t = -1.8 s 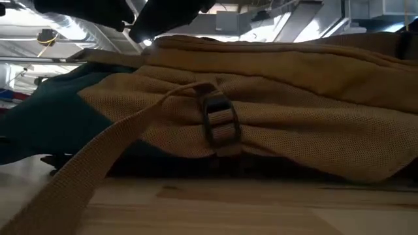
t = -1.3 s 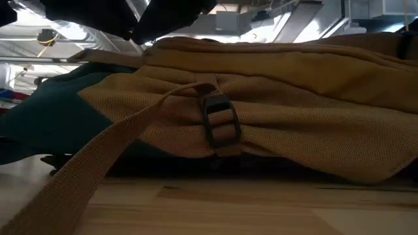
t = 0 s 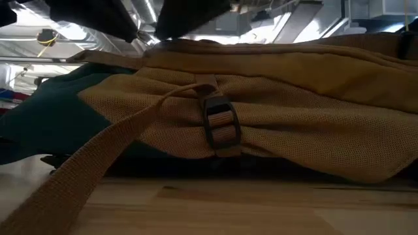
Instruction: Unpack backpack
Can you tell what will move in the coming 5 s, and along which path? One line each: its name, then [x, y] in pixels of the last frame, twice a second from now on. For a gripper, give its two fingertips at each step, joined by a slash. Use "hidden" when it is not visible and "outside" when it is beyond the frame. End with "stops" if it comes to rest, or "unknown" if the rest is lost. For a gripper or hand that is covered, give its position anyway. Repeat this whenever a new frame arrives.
mustard and teal backpack: [238, 110] [239, 112] [265, 108] [278, 115] [286, 115] [277, 115] [274, 116] [274, 116] [274, 116] [274, 113] [275, 112]
left gripper: [131, 42]/[138, 33] [130, 42]/[138, 34] [136, 37]/[144, 31] [160, 50]/[171, 48] [173, 57]/[180, 56] [177, 64]/[184, 62] [170, 65]/[176, 63] [166, 65]/[172, 63] [181, 59]/[189, 55] [204, 49]/[212, 45] [213, 42]/[219, 38]
right gripper: [155, 35]/[162, 41] [157, 61]/[168, 65] [165, 36]/[178, 42] [189, 57]/[202, 63] [213, 63]/[226, 68] outside [195, 16]/[204, 20] outside [235, 37]/[242, 43] [235, 26]/[241, 33] [229, 6]/[234, 13]

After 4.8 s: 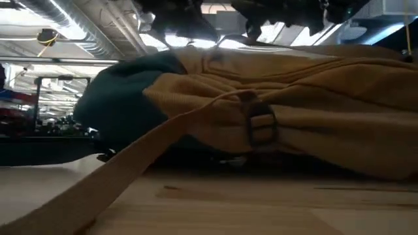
mustard and teal backpack: [274, 112] [275, 112] [276, 111] [277, 111] [277, 112] [277, 113] [276, 115] [276, 116] [277, 118] [253, 115] [201, 112]
left gripper: [212, 42]/[219, 38] [214, 41]/[220, 37] [215, 40]/[221, 36] [216, 40]/[221, 36] [215, 43]/[220, 39] [212, 46]/[218, 40] [212, 42]/[220, 25] [195, 58]/[220, 50] [196, 70]/[220, 67] [180, 59]/[191, 56] [136, 52]/[148, 52]
right gripper: [231, 3]/[236, 10] [226, 12]/[231, 18] [221, 21]/[226, 27] [217, 29]/[222, 34] [216, 36]/[221, 41] [214, 41]/[219, 46] [210, 48]/[215, 53] [211, 50]/[215, 56] [209, 52]/[214, 58] [208, 54]/[213, 59] [213, 61]/[219, 66]

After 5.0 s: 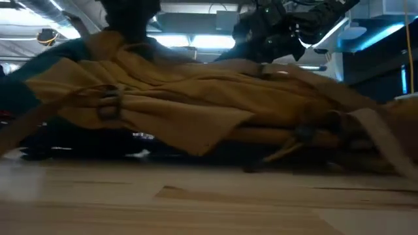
mustard and teal backpack: [201, 112] [175, 110] [170, 110] [206, 112] [238, 112] [242, 119] stops
left gripper: [136, 52]/[148, 52] [102, 49]/[114, 48] [96, 50]/[106, 46] [118, 54]/[125, 47] outside outside [114, 1]/[121, 0] [123, 10]/[128, 7] [125, 9]/[128, 5] [121, 30]/[124, 25] [121, 35]/[123, 31]
right gripper: [213, 61]/[219, 66] [218, 71]/[224, 76] [219, 73]/[225, 77] [219, 40]/[225, 44] [235, 0]/[242, 3] [267, 0]/[273, 2] [282, 15]/[287, 18] [282, 20]/[286, 24] [302, 26]/[305, 31] [306, 45]/[309, 49] [318, 26]/[321, 31]

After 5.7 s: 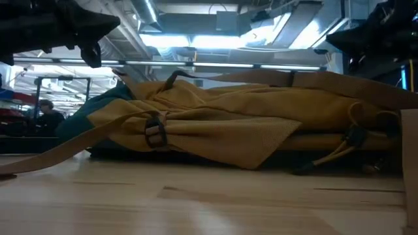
left gripper: [118, 24]/[120, 20] [119, 36]/[121, 31] [111, 87]/[114, 84] [109, 94]/[113, 90] [107, 101]/[111, 96] [106, 104]/[110, 100] stops
right gripper: [325, 36]/[328, 40] [324, 68]/[327, 72] [326, 72]/[330, 76] stops

